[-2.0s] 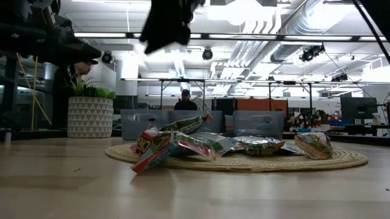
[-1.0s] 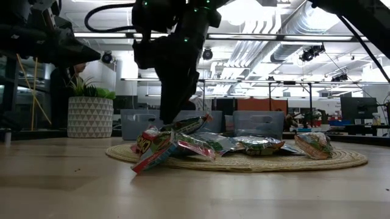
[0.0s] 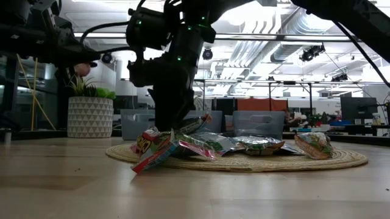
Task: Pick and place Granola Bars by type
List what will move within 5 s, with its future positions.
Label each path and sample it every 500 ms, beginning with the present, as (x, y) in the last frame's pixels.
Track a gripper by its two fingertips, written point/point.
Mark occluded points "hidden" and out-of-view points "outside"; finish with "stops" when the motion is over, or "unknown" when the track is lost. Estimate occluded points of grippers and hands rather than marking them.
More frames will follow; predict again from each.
dark green snack packet: (185, 127) (184, 128) (182, 122) (166, 84) (160, 30) (182, 7) (203, 26) (204, 67) (199, 96) (199, 102) (199, 105)
robot's right gripper: (159, 139)/(163, 140) (160, 145)/(163, 146) (160, 145)/(162, 145) (141, 94)/(143, 97) (132, 21)/(134, 26) (162, 2)/(164, 5) (193, 29)/(194, 31) (190, 68)/(192, 69) (194, 110)/(195, 111) (191, 110)/(191, 111) (188, 110)/(188, 111)

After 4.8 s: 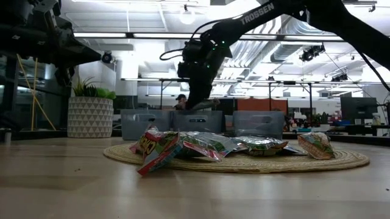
robot's right gripper: (187, 109)/(188, 110) (192, 111)/(192, 113) (189, 85)/(190, 89) (183, 2)/(182, 13) outside outside (142, 61)/(169, 77) (170, 96)/(195, 105) (171, 119)/(195, 124) (161, 143)/(187, 146) (171, 146)/(186, 147)

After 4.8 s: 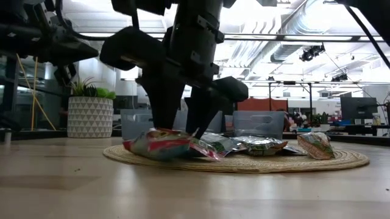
pink-edged snack packet: (188, 147) (186, 144) (182, 137) (160, 94) (136, 12) (161, 9) (177, 28) (184, 56) (190, 85) (196, 110) hidden
red and blue snack packet: (157, 144) (153, 146) (148, 149) (132, 151) stops
robot's right gripper: (165, 145)/(188, 147) (175, 146)/(183, 147) (160, 142)/(167, 143) (149, 93)/(155, 97) (123, 6)/(127, 10) (156, 6)/(158, 8) (175, 30)/(177, 31) (195, 55)/(196, 55) (193, 90)/(194, 90) (198, 111)/(198, 112) (196, 111)/(196, 112)

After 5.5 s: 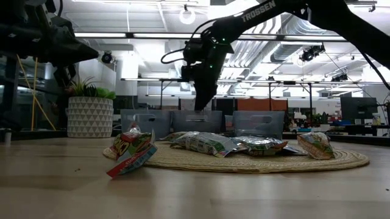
robot's left gripper: (98, 56)/(98, 55) (98, 55)/(98, 55) (97, 54)/(97, 53) (93, 55)/(93, 55) (90, 59)/(90, 58) stops
robot's right gripper: (196, 112)/(197, 113) (189, 69)/(191, 72) (194, 28)/(198, 34) (231, 4)/(234, 14) outside (308, 37)/(303, 46) (331, 86)/(317, 96) (329, 126)/(300, 125) (334, 148)/(304, 143) (331, 157)/(311, 154) (326, 153)/(320, 152)

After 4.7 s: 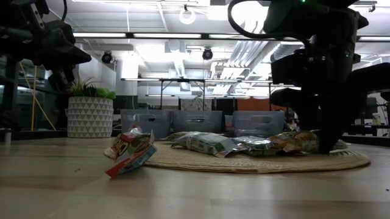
orange and green snack packet: (308, 142) hidden hidden hidden (148, 29) (141, 72) (146, 103) (146, 106) (146, 111) (149, 129) (149, 129)
silver and orange snack packet: (187, 137) (191, 137) (194, 137) stops
round woven placemat: (238, 156) (242, 157) (245, 157) (249, 157) stops
robot's right gripper: (326, 157)/(314, 154) (317, 139)/(311, 139) (206, 32)/(205, 36) outside (144, 29)/(145, 32) (138, 85)/(140, 86) (149, 113)/(151, 114) (150, 113)/(152, 114) (150, 113)/(152, 114) (143, 79)/(147, 82) (182, 71)/(188, 76)

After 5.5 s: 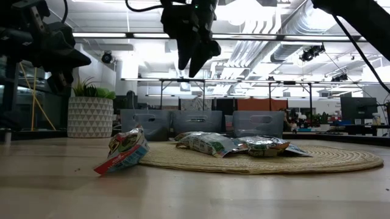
silver and orange snack packet: (197, 137) (197, 137) (197, 137) (197, 137) (189, 132) (164, 96) (136, 39) (130, 12) (138, 26) (150, 61) (155, 92)
round woven placemat: (249, 157) (249, 157) (248, 157) (246, 157) (240, 157) (235, 156) stops
robot's right gripper: (183, 70)/(192, 76) (197, 122)/(206, 125) (200, 146)/(210, 147) (202, 149)/(208, 149) (194, 141)/(197, 141) (162, 103)/(166, 105) (130, 28)/(132, 31) (124, 7)/(126, 11) (133, 17)/(135, 20) (146, 65)/(148, 67) (153, 93)/(154, 94)

